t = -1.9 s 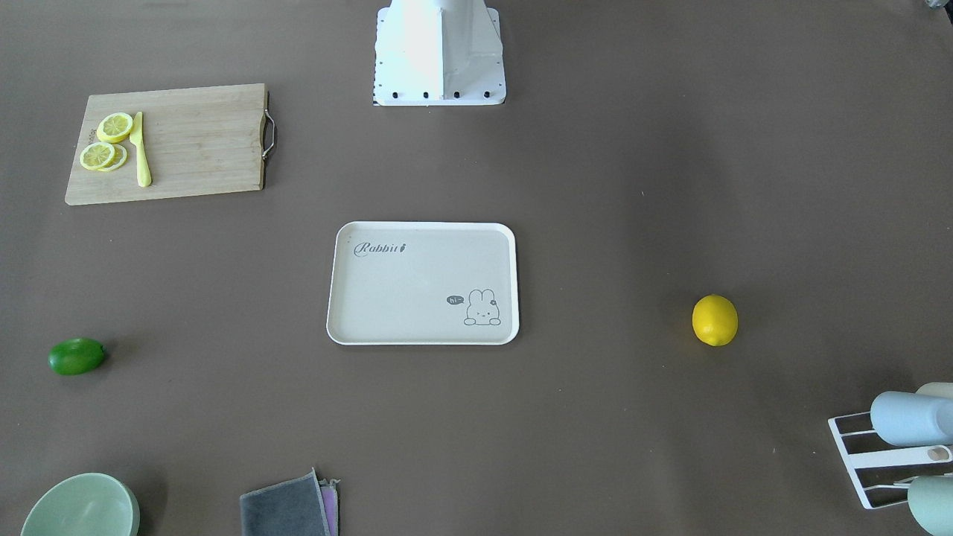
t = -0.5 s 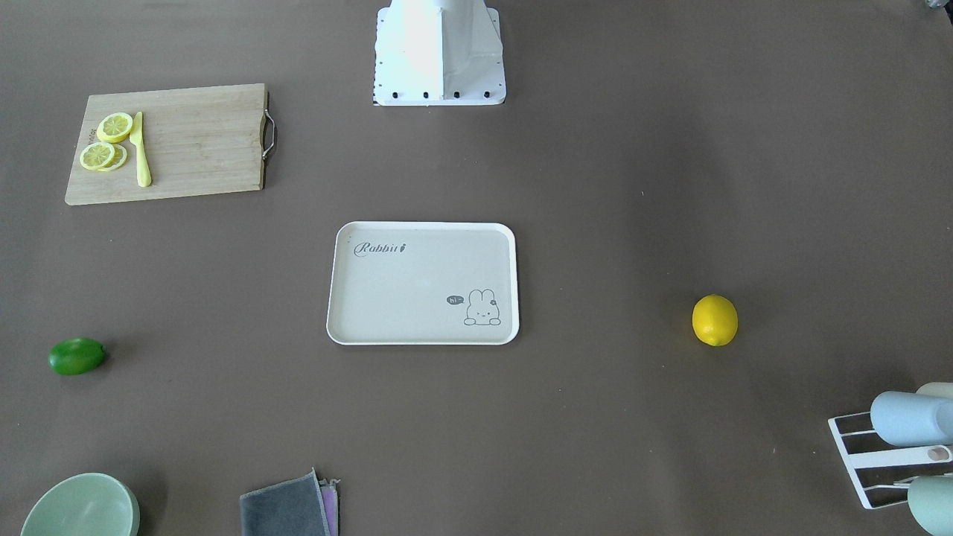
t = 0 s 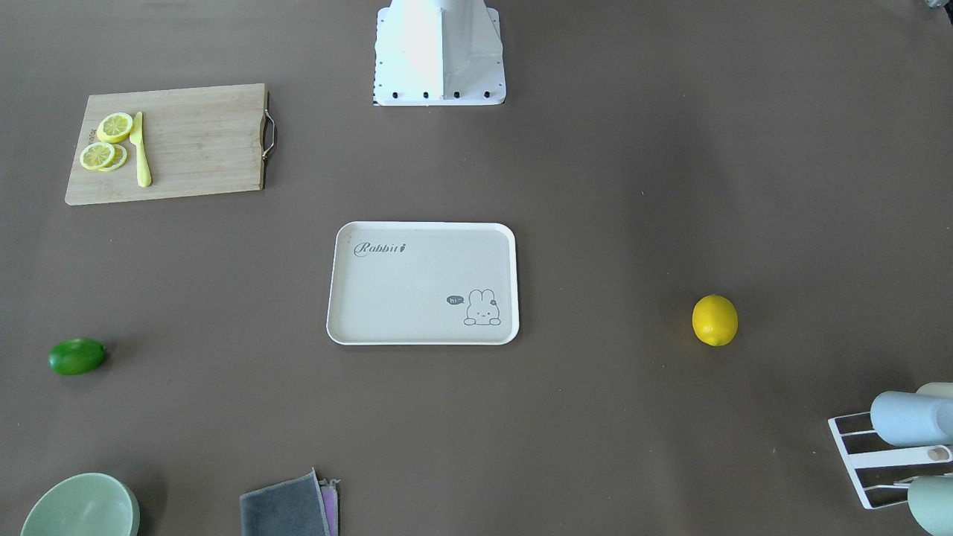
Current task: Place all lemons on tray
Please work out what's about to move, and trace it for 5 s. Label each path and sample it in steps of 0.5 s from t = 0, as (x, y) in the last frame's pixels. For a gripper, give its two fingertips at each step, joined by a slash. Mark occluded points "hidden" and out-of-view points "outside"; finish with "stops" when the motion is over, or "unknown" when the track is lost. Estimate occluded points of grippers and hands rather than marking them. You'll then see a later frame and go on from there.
robot's left gripper: outside outside outside outside outside outside outside/(933, 258) outside/(929, 260) stops
robot's right gripper: outside outside outside outside outside outside outside (66, 351)/(7, 350) (96, 358)/(40, 354) (113, 356)/(58, 350) (105, 361)/(62, 357)

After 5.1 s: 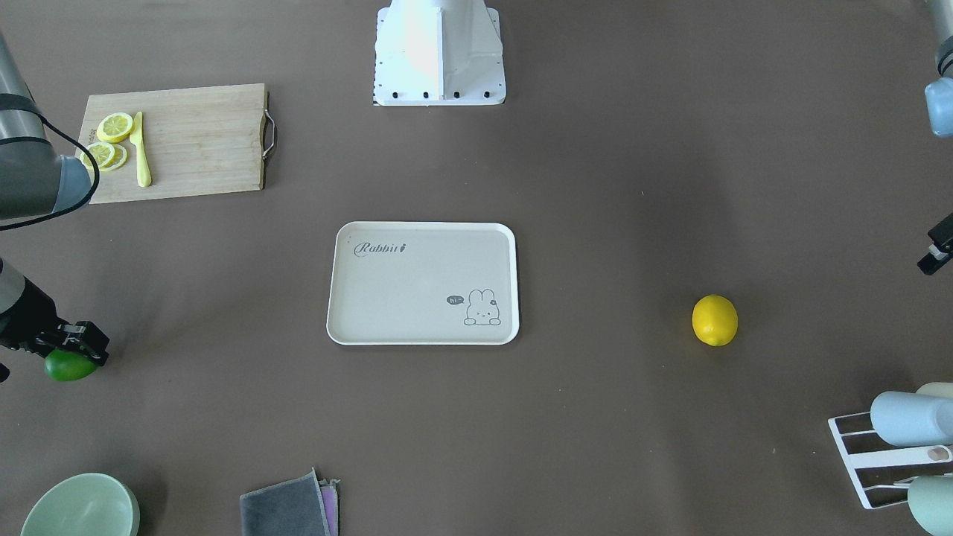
green lime: (71, 362) (63, 362) (75, 348) (105, 333) (141, 324) (177, 315) (223, 304) (268, 293) (307, 286) (329, 285) (352, 285)
yellow lemon: (715, 320) (715, 320) (715, 320) (714, 320) (712, 321) (707, 321) (651, 312) (596, 304) (549, 296) (520, 288) (490, 281)
robot's left gripper: outside/(929, 266) (943, 285)/(887, 277) (830, 312)/(772, 301) (755, 318)/(700, 305) (747, 321)/(692, 309) (730, 327)/(679, 315) (704, 330)/(665, 318) (638, 319)/(598, 311) (545, 293)/(506, 288) (495, 278)/(456, 275) (494, 281)/(456, 279)
robot's right gripper: (102, 362)/(60, 358) (90, 362)/(47, 360) (105, 351)/(60, 350) (145, 326)/(101, 326) (175, 319)/(130, 319) (208, 314)/(164, 316) (227, 308)/(182, 311) (280, 291)/(236, 293) (347, 287)/(304, 290) (371, 289)/(330, 291) (383, 289)/(342, 291)

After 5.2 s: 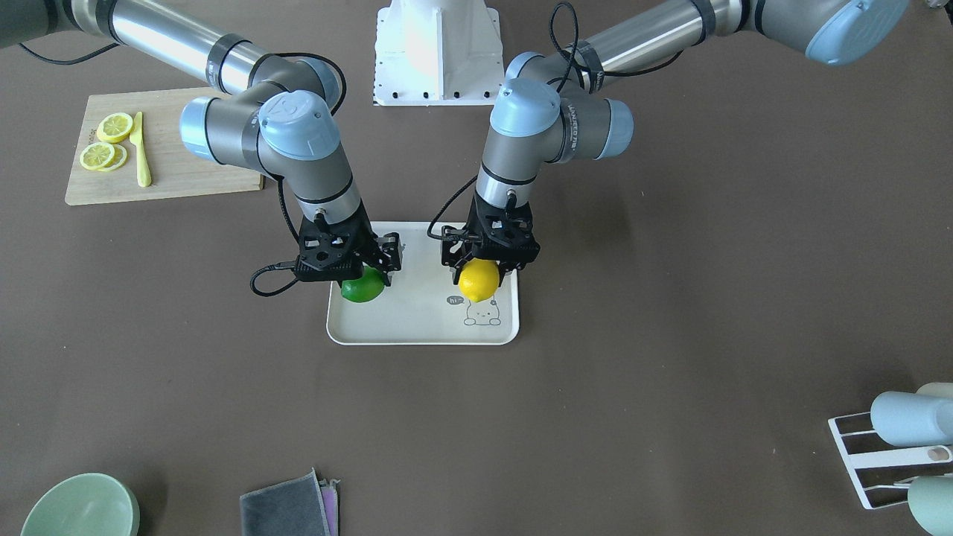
robot's left gripper: (495, 281)/(458, 279) (504, 282)/(466, 279) (510, 274)/(457, 269) (598, 305)/(540, 294) (749, 283)/(681, 268) (882, 272)/(809, 263) outside/(952, 228) outside outside stops
robot's right gripper: (388, 286)/(347, 287) (399, 278)/(353, 281) (400, 284)/(346, 287) (333, 317)/(273, 320) (174, 337)/(105, 352) outside outside outside outside stops

